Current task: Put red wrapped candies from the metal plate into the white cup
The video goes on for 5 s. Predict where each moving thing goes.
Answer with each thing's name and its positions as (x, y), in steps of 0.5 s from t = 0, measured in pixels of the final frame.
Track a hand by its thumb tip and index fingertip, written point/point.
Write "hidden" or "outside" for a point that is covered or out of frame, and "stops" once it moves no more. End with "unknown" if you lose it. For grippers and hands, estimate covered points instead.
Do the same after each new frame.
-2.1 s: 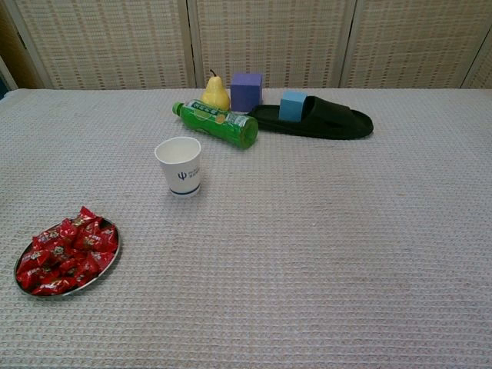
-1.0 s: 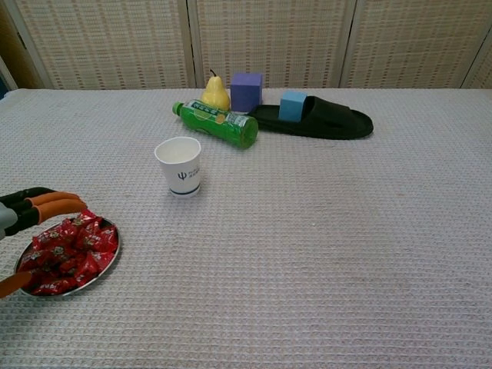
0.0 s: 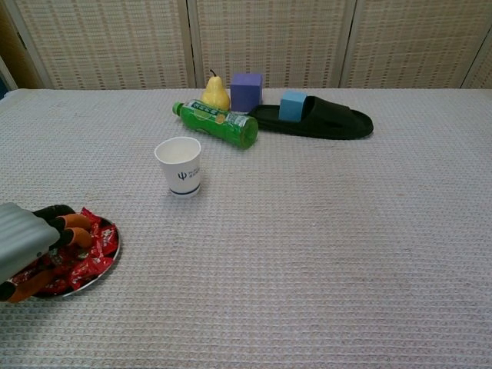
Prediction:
red wrapped candy: (89, 271) (81, 277) (93, 305) stops
red wrapped candy: (52, 288) (52, 288) (60, 288) (61, 287) stops
red wrapped candy: (60, 257) (55, 261) (52, 258) (55, 225) (102, 173) (166, 131) (180, 137) hidden hidden hidden hidden
red wrapped candy: (68, 268) (69, 269) (81, 273) (81, 271) stops
robot hand with orange fingertips: (53, 273)/(90, 244) (55, 273)/(74, 258) (65, 267)/(69, 254) (73, 232)/(73, 221) (120, 179)/(121, 170) (181, 135)/(183, 128) (192, 140)/(196, 133) (184, 144)/(205, 128) (119, 187)/(163, 141) (40, 270)/(98, 204) (50, 286)/(95, 239)

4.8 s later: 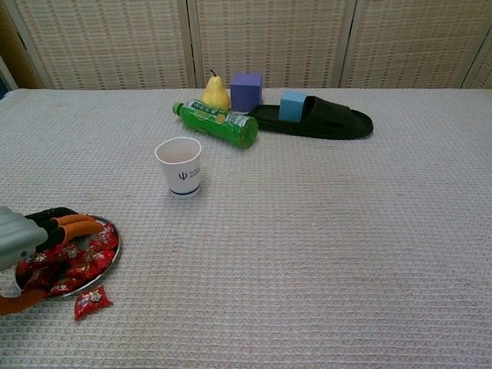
round metal plate: (68, 256) (75, 248) (68, 254) stops
red wrapped candy: (63, 287) (63, 279) (53, 307) (51, 313) stops
red wrapped candy: (35, 262) (40, 265) (31, 267) (30, 268) (31, 268) (32, 268) (31, 269) (12, 288) (10, 298) stops
red wrapped candy: (81, 270) (75, 268) (68, 280) (67, 282) (67, 281) (67, 281) (68, 279) (65, 282) (67, 263) (107, 186) (165, 143)
red wrapped candy: (108, 236) (108, 231) (99, 235) (98, 236) (98, 236) (98, 236) (82, 245) (64, 257) (56, 238) (88, 163) (147, 125)
robot hand with orange fingertips: (47, 292)/(103, 228) (55, 276)/(82, 256) (58, 276)/(61, 266) (58, 260)/(54, 254) (89, 206)/(85, 199) (93, 213)/(121, 186) (71, 253)/(104, 226) (59, 277)/(76, 261) (61, 258)/(70, 246) (100, 184)/(104, 173) (160, 142)/(162, 133)

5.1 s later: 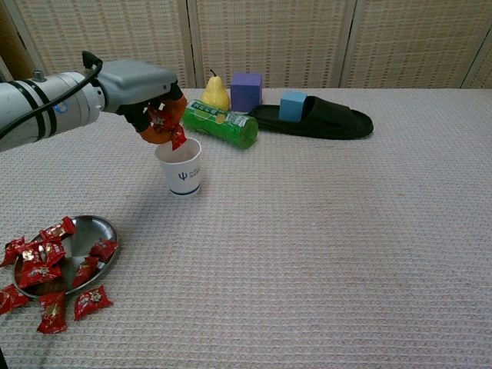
red wrapped candy: (178, 137) (190, 151) (183, 158) (185, 160) stops
red wrapped candy: (160, 120) (173, 132) (175, 140) (171, 156) (170, 162) stops
robot hand with orange fingertips: (172, 136)/(174, 127) (184, 146)/(184, 138) (188, 145)/(198, 140) (186, 143)/(203, 131) (101, 176)/(136, 140) outside outside outside outside (0, 288)/(1, 277) outside

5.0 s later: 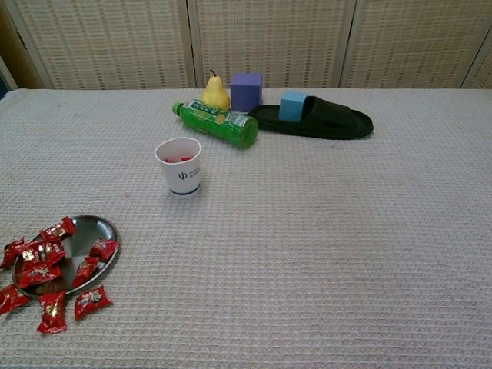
red wrapped candy: (52, 312) (52, 312) (52, 312) (52, 312) (52, 312) (52, 312) (52, 312) (52, 313) (50, 315) (42, 318) (42, 318)
red wrapped candy: (12, 298) (12, 298) (12, 298) (12, 298) (12, 298) (12, 298) (12, 298) (11, 298) (7, 300) (1, 302) (26, 256)
red wrapped candy: hidden (1, 223) (141, 130) (172, 135) (182, 150) stops
robot hand with orange fingertips: outside (0, 229)/(5, 218) (138, 137)/(145, 126) (168, 140)/(176, 130) (171, 151)/(189, 131) (82, 247)/(116, 208) (2, 299)/(34, 261) (0, 309)/(8, 286) (0, 310)/(17, 293) (0, 308)/(5, 295) (25, 264)/(31, 253)

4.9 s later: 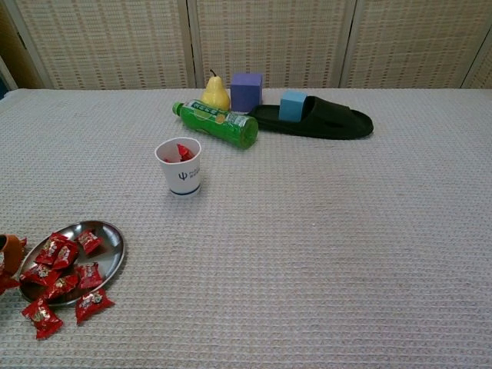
red wrapped candy: (14, 253) (14, 253) (14, 253) (14, 253) (14, 253) (14, 253) (15, 253) (13, 258) (10, 265) (7, 270) (15, 252)
red wrapped candy: (4, 278) (115, 168) (178, 138) (171, 153) stops
robot hand with orange fingertips: (2, 287)/(9, 274) (115, 175)/(119, 165) (177, 145)/(181, 137) (168, 147)/(193, 121) (55, 215)/(88, 182) (5, 256)/(33, 221) (0, 270)/(24, 241) (0, 273)/(28, 247) (0, 276)/(25, 252) (0, 278)/(10, 261) (10, 259)/(13, 245)

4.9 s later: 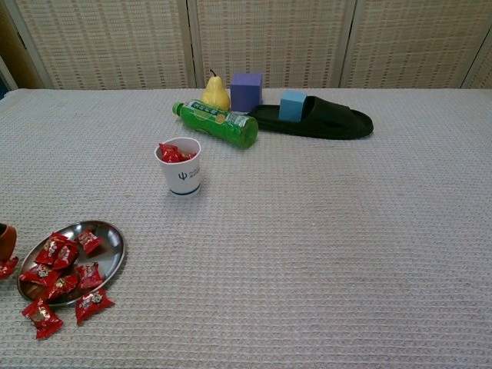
red wrapped candy: (42, 318) (42, 318) (42, 318) (42, 318) (42, 318) (42, 318) (42, 318) (43, 325) (43, 329) (44, 331) (43, 334)
red wrapped candy: (5, 268) (55, 189) (147, 146) (161, 129) (181, 147) stops
robot hand with orange fingertips: (0, 274)/(2, 261) (51, 196)/(54, 184) (144, 150)/(144, 141) (157, 133)/(157, 125) (158, 135)/(171, 125) (65, 230)/(90, 210) (9, 311)/(40, 279) (8, 332)/(42, 304) (14, 340)/(49, 312) (22, 350)/(58, 320) (31, 347)/(56, 325)

